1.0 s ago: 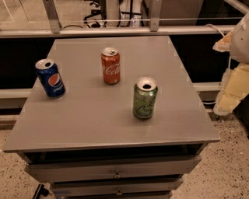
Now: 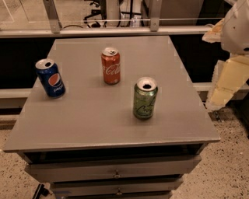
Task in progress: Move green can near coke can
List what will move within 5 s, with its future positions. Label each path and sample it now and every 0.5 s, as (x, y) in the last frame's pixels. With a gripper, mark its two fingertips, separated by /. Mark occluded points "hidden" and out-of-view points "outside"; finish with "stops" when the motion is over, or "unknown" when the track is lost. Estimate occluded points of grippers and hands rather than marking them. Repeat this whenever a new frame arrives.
green LaCroix can: (145, 98) (145, 98) (145, 98) (145, 98) (145, 98) (145, 98) (145, 99) (144, 98) (143, 93) (139, 77) (137, 63)
robot gripper: (211, 108)/(204, 38) (189, 103)/(176, 34) (165, 103)/(146, 36) (163, 105)/(143, 46) (162, 107)/(140, 57) (161, 112)/(139, 63) (157, 111)/(140, 74) (151, 106)/(141, 80) (149, 98)/(141, 73) (144, 82)/(138, 56) (140, 67)/(137, 44)

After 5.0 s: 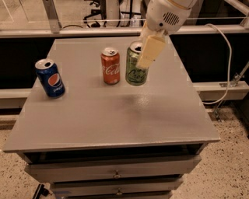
green LaCroix can: (137, 63) (141, 61) (138, 64) (134, 67) (131, 69) (130, 69) (131, 69) (133, 67) (135, 66) (137, 69) (137, 69)
robot gripper: (140, 67)/(137, 44) (143, 64)/(141, 44) (139, 66)/(138, 47) (133, 69)/(134, 51) (130, 70)/(131, 53) (130, 71)/(132, 53) (131, 71)/(133, 54) (132, 70)/(135, 53) (133, 68)/(137, 51) (132, 73)/(139, 42) (137, 71)/(146, 36)

